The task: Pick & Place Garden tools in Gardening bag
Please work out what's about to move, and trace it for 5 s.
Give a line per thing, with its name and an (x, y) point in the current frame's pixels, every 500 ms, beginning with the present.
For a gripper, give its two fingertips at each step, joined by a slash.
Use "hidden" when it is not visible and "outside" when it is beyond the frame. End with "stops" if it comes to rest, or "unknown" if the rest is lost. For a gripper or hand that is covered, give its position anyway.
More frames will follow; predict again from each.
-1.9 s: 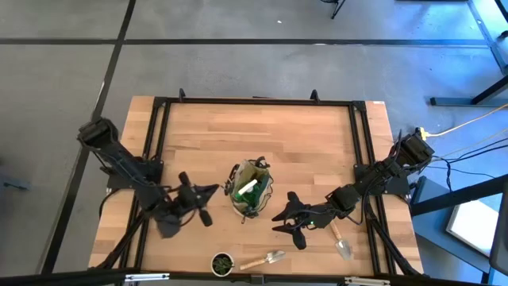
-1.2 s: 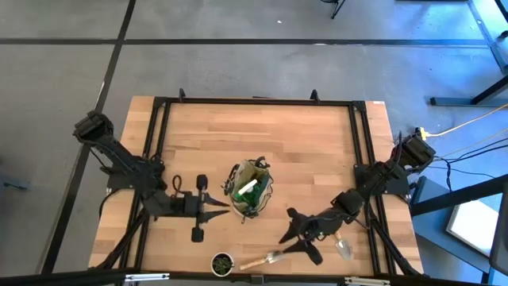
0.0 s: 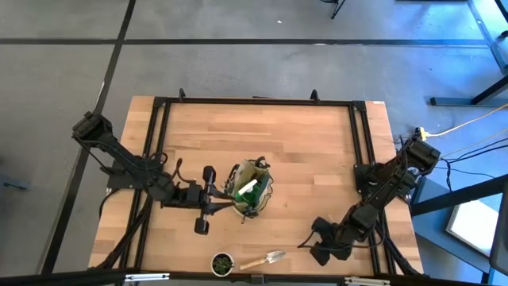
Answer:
robot's left gripper: (236, 200)/(235, 203) (236, 201)/(236, 204) (236, 205)/(236, 208) (236, 208)/(235, 210) (234, 211)/(233, 213) (234, 211)/(234, 213) (234, 217)/(234, 219) (229, 231)/(228, 233) (221, 238)/(221, 241) stops
robot's right gripper: (312, 254)/(316, 250) (326, 262)/(328, 259) (326, 237)/(327, 232) (295, 257)/(293, 251) (280, 261)/(275, 247) (272, 265)/(266, 251) (267, 271)/(261, 259) (262, 261)/(257, 249) (263, 266)/(259, 253) (261, 269)/(257, 256) (264, 267)/(261, 254)

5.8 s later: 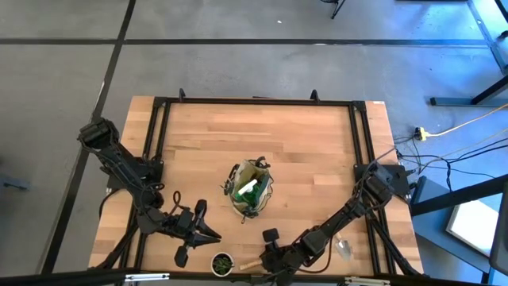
wooden-handled trowel: (264, 260) (262, 252) (261, 242) (259, 239) (259, 238) (259, 237) stops
robot's left gripper: (221, 239)/(220, 241) (221, 238)/(220, 240) (223, 234)/(222, 236) (232, 240)/(232, 240) (246, 243)/(245, 248) (246, 235)/(245, 246) (243, 227)/(243, 238) (243, 224)/(243, 234) (243, 223)/(244, 233) (244, 227)/(244, 229) (243, 227)/(243, 230)
robot's right gripper: (261, 262)/(260, 254) (259, 254)/(258, 250) (258, 244)/(258, 240) (257, 236)/(257, 232) (258, 233)/(258, 229) (257, 234)/(258, 229) (257, 234)/(257, 230) (255, 234)/(256, 230) (255, 235)/(255, 231) (253, 235)/(253, 231) (252, 238)/(252, 231)

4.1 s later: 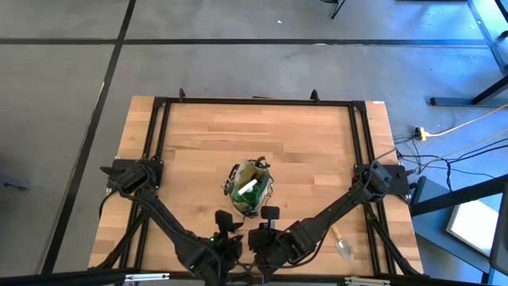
wooden-handled trowel: (257, 237) (256, 237) (255, 235) (253, 234) (236, 234) (221, 239) (213, 247) (213, 254) (208, 239) (203, 225) (214, 243)
robot's left gripper: (243, 223)/(244, 233) (243, 227)/(244, 229) (243, 227)/(243, 230) (238, 224)/(238, 226) (224, 228)/(224, 230) (210, 232)/(211, 235) (210, 243)/(211, 246) (209, 249)/(209, 252) (200, 240)/(201, 243) (207, 222)/(208, 225) (212, 224)/(213, 226)
robot's right gripper: (254, 235)/(255, 231) (253, 235)/(253, 231) (251, 239)/(251, 231) (246, 250)/(245, 233) (260, 266)/(254, 246) (269, 264)/(270, 244) (250, 259)/(250, 240) (241, 264)/(242, 245) (254, 257)/(250, 236) (247, 240)/(244, 220) (247, 239)/(244, 220)

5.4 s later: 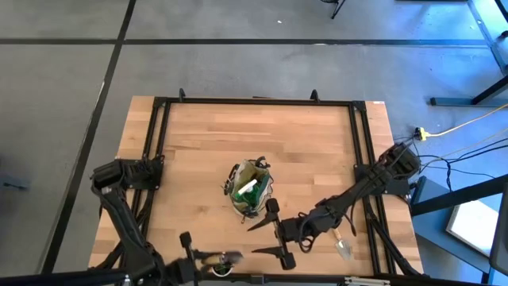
wooden-handled trowel: (222, 258) (231, 269) (237, 275) (237, 255) (240, 234) (242, 231) (245, 227) (250, 227) (264, 231) (269, 211) (270, 200)
robot's left gripper: (221, 253)/(222, 256) (238, 254)/(238, 257) outside (239, 243)/(239, 246) (247, 237)/(247, 241) (250, 230)/(251, 233) (250, 229)/(250, 232) (248, 231)/(248, 235) (223, 218)/(228, 228) stops
robot's right gripper: (251, 250)/(247, 230) (253, 253)/(248, 233) (256, 259)/(251, 239) (258, 256)/(255, 236) (248, 239)/(247, 219) (237, 246)/(235, 225) (235, 237)/(235, 223) (236, 232)/(237, 227) (250, 229)/(251, 225) (262, 205)/(264, 202) (258, 195)/(261, 192)

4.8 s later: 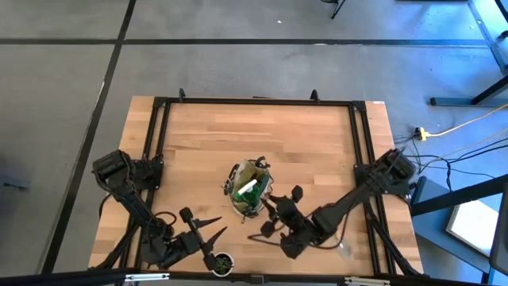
wooden-handled trowel: (271, 202) (267, 196) (272, 188) (273, 179) (268, 180) (265, 181) (267, 179) (269, 180) (268, 178) (265, 178) (261, 179)
robot's right gripper: (262, 198)/(265, 195) (259, 191)/(262, 188) (268, 184)/(270, 181) (270, 175)/(273, 173) (260, 178)/(263, 176) (258, 178)/(260, 175) (262, 173)/(265, 170) (259, 176)/(262, 174) (263, 172)/(266, 170) (259, 174)/(262, 171) (252, 176)/(254, 173)

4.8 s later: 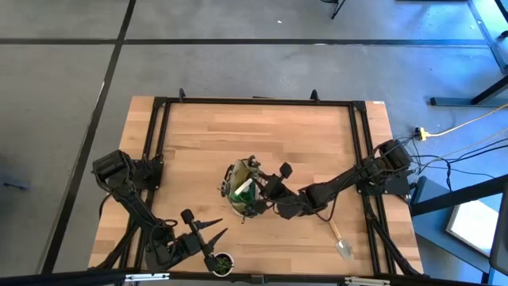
robot's right gripper: (253, 177)/(255, 174) (253, 175)/(255, 172) (256, 178)/(258, 175) (253, 185)/(261, 171) (260, 181)/(271, 168) (263, 176)/(273, 167) (265, 175)/(266, 174) (269, 171)/(269, 170) stops

